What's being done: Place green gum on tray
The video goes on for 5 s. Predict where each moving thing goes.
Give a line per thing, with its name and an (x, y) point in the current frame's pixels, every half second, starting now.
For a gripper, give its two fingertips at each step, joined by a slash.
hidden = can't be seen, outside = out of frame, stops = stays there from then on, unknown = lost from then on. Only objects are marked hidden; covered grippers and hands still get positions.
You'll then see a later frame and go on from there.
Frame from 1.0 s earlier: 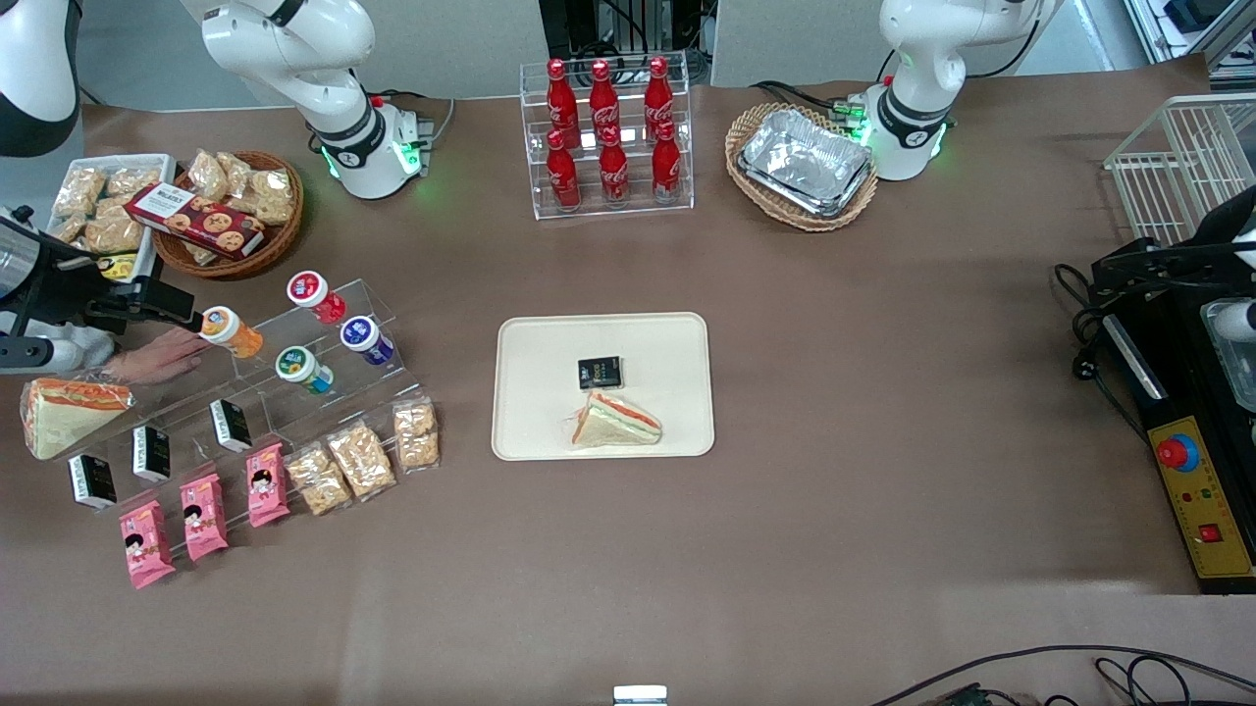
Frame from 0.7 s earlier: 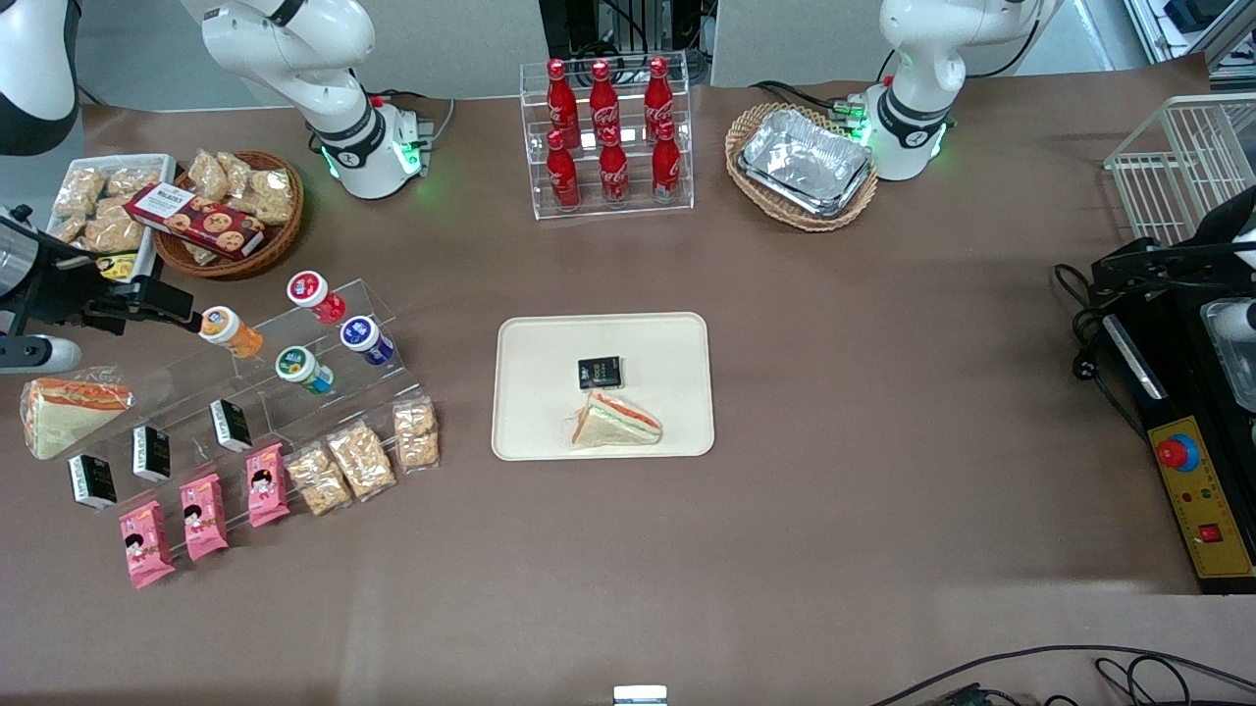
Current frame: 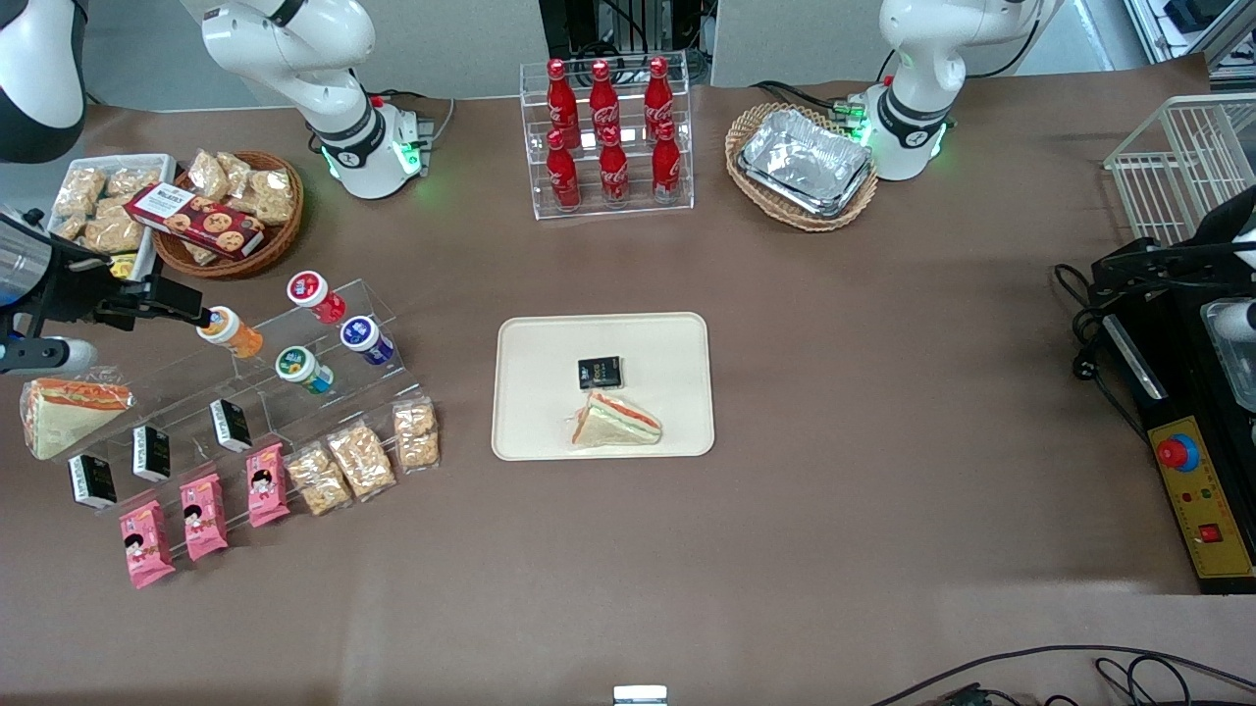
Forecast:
green gum bottle with white lid: (304, 369) (304, 369) (304, 369) (304, 369) (304, 369) (304, 369) (306, 370) (299, 376) (248, 355) (229, 324) (335, 324)
black two-finger gripper: (208, 322)/(202, 306) (236, 330)/(231, 314) (272, 340)/(268, 322) (300, 347)/(299, 329) (315, 357)/(322, 338) (315, 369)/(329, 347) (309, 374)/(325, 352) (301, 378)/(315, 356) (248, 359)/(259, 336) (226, 326)/(236, 304) (337, 328)/(351, 305)

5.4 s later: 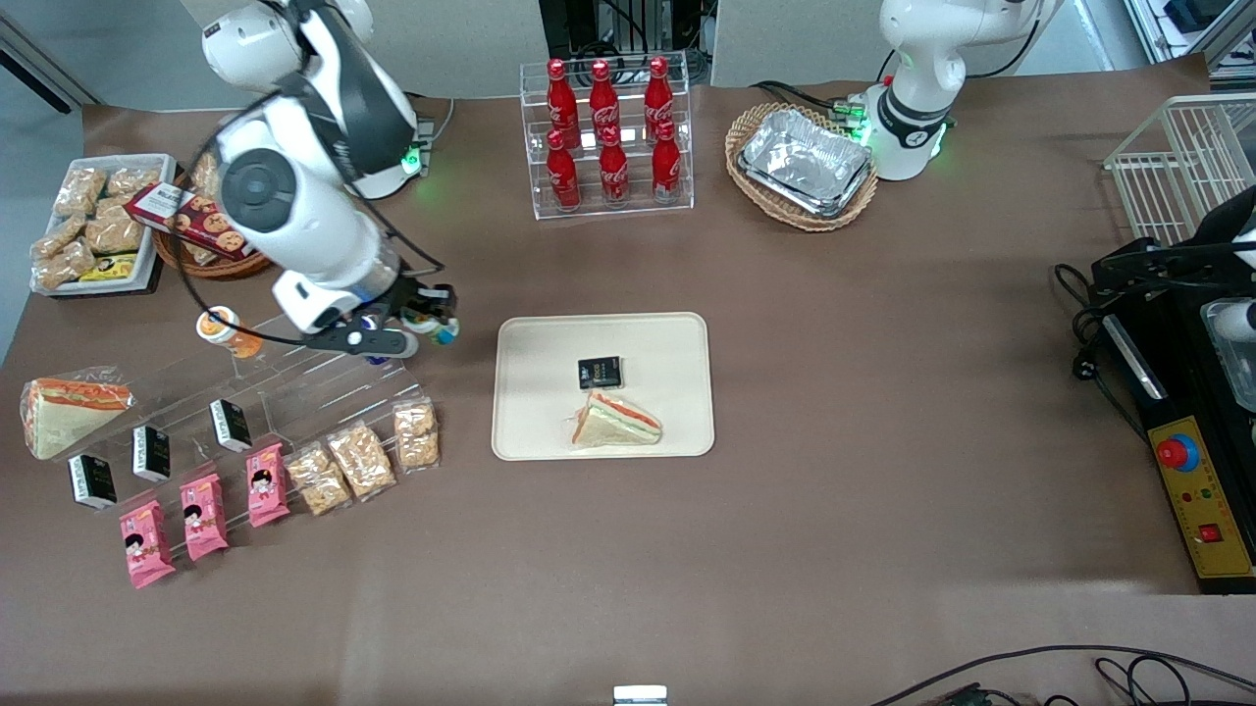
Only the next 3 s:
green gum bottle with white lid: (428, 324) (487, 334) (518, 349) stops
black two-finger gripper: (436, 329)/(453, 306) (491, 342)/(509, 318) (524, 355)/(540, 334) (527, 358)/(544, 337) (517, 362)/(535, 341) (409, 353)/(417, 338) (310, 347)/(314, 328)

